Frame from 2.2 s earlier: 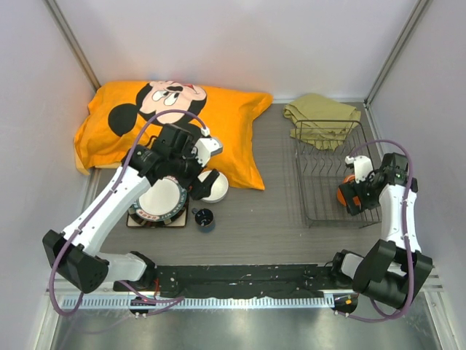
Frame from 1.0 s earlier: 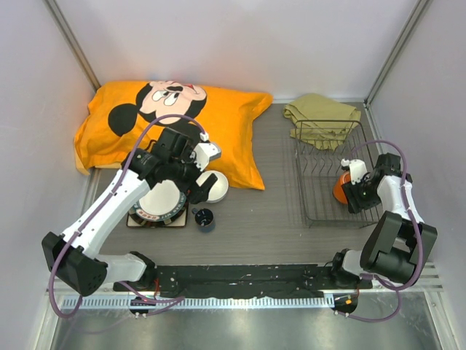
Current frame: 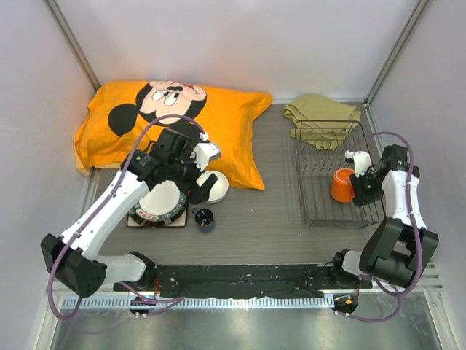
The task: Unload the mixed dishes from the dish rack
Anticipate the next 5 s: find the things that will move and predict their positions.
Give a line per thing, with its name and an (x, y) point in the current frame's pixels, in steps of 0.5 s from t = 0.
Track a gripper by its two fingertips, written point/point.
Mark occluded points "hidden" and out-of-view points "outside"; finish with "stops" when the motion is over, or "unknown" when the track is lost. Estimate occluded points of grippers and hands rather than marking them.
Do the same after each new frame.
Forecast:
orange mug with black handle: (344, 185) (344, 191) (344, 197) (344, 195) (346, 191) stops
robot's left gripper: (193, 177)/(208, 198) (203, 170)/(218, 189) (206, 169)/(221, 188) (207, 170)/(222, 189) (207, 173)/(221, 192) (207, 173)/(221, 192) (207, 174)/(221, 193) (206, 178)/(219, 197) stops
robot's right gripper: (357, 202)/(360, 201) (358, 185)/(361, 184) (351, 189)/(354, 187) (337, 182)/(340, 181) (335, 198)/(342, 194) (337, 197)/(344, 193) (339, 188)/(352, 182) (341, 191)/(359, 180) (343, 191)/(363, 176) (342, 196)/(361, 181) (338, 190)/(354, 178)

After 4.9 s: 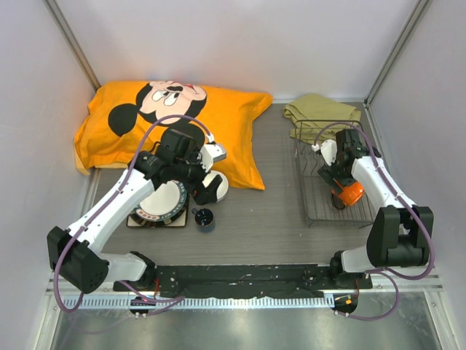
orange mug with black handle: (348, 192) (343, 192) (339, 193) (339, 194) (339, 195) (337, 193) (333, 188) (331, 190) (333, 191) (334, 189) (331, 184)
robot's left gripper: (204, 179)/(217, 199) (204, 178)/(217, 198) (203, 178)/(216, 198) (203, 178)/(216, 199) (203, 178)/(216, 199) (202, 180)/(215, 200) (202, 181)/(215, 201) (198, 176)/(212, 197) (193, 169)/(209, 191) (193, 171)/(210, 191) (194, 173)/(211, 193)
robot's right gripper: (339, 192)/(355, 179) (331, 186)/(345, 177) (329, 187)/(350, 175) (339, 204)/(359, 188) (341, 208)/(358, 192) (340, 199)/(352, 188) (346, 183)/(348, 181) (345, 186)/(346, 185) (347, 186)/(349, 185) (349, 185)/(351, 183) (345, 178)/(347, 177)

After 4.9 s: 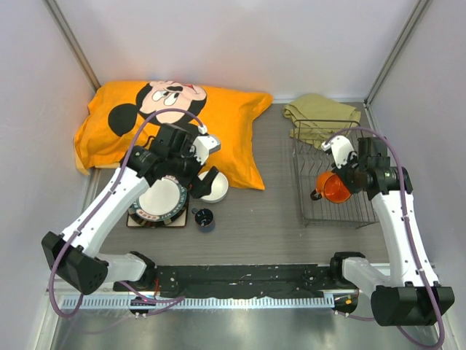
orange mug with black handle: (333, 187) (325, 171) (292, 181) (259, 188) (243, 199) (240, 209) (239, 214) stops
robot's left gripper: (194, 172)/(211, 191) (194, 173)/(210, 192) (191, 167)/(209, 185) (164, 158)/(186, 172) (133, 152)/(157, 158) (132, 152)/(156, 156) (132, 152)/(155, 155) (132, 152)/(155, 156) (133, 152)/(156, 156) (135, 153)/(158, 158) (137, 155)/(159, 159)
robot's right gripper: (346, 183)/(348, 181) (338, 167)/(340, 165) (302, 175)/(303, 173) (269, 180)/(270, 178) (249, 191)/(250, 189) (247, 197)/(248, 196) (246, 204)/(247, 202) (246, 204)/(246, 201) (243, 202)/(245, 193) (241, 197)/(246, 181) (257, 166)/(271, 147)

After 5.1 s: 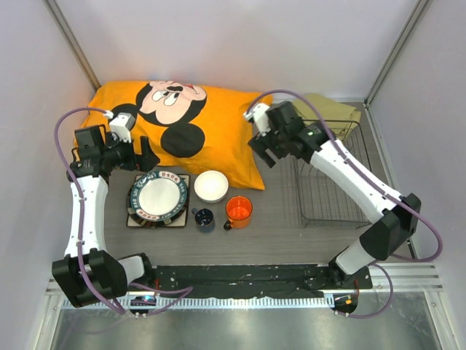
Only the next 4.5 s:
robot's left gripper: (137, 155)/(159, 159) (134, 155)/(157, 156) (134, 155)/(156, 154) (135, 158)/(157, 157) (135, 159)/(157, 158) (134, 159)/(157, 158) (131, 157)/(155, 157) (131, 156)/(155, 156) (129, 147)/(154, 148) (125, 136)/(151, 137)
robot's right gripper: (267, 157)/(285, 138) (306, 134)/(334, 128) (312, 131)/(340, 129) (323, 134)/(351, 133) (324, 135)/(352, 135) (325, 134)/(354, 134) (327, 136)/(355, 136) (330, 136)/(359, 136) stops

